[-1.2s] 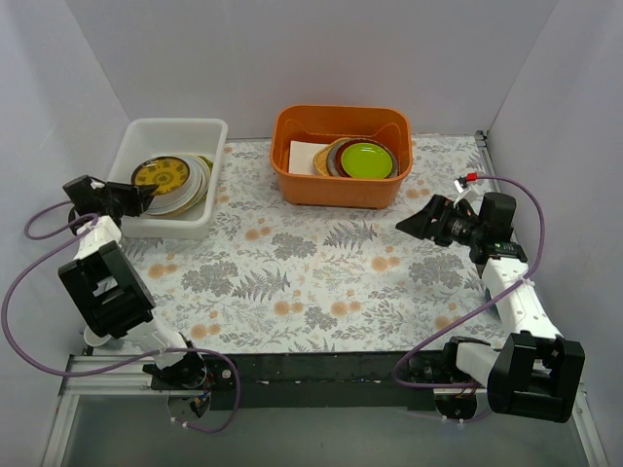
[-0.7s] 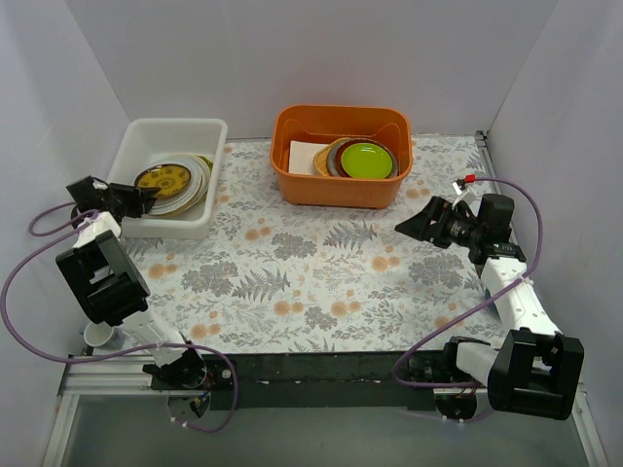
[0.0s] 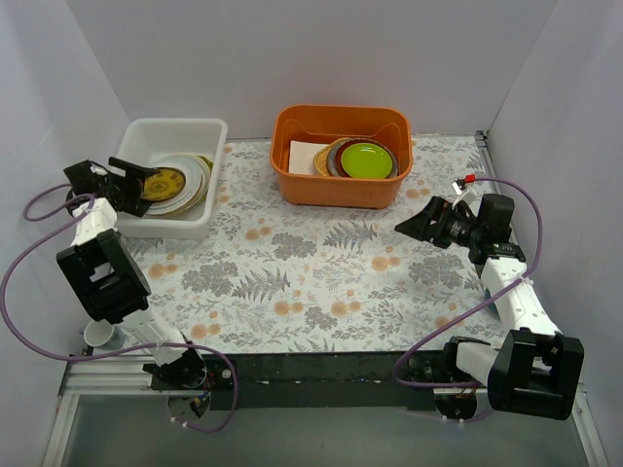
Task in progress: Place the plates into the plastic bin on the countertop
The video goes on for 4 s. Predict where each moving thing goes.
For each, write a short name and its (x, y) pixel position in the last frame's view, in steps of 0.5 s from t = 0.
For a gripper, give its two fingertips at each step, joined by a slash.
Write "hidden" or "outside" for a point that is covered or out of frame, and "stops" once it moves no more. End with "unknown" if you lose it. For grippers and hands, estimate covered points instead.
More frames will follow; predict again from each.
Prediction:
robot's left gripper: (155, 198)/(159, 171) (155, 199)/(168, 173) (156, 204)/(175, 181) (155, 209)/(177, 186) (183, 217)/(199, 191) (194, 208)/(205, 180) (210, 192)/(234, 174) (229, 225)/(261, 217) (224, 258)/(257, 249)
robot's right gripper: (397, 226)/(413, 232) (397, 225)/(413, 230) (396, 224)/(412, 230) (396, 224)/(411, 229) (396, 224)/(411, 229) (396, 224)/(411, 229) (398, 224)/(415, 229) (408, 230)/(432, 235) (420, 253)/(449, 262)

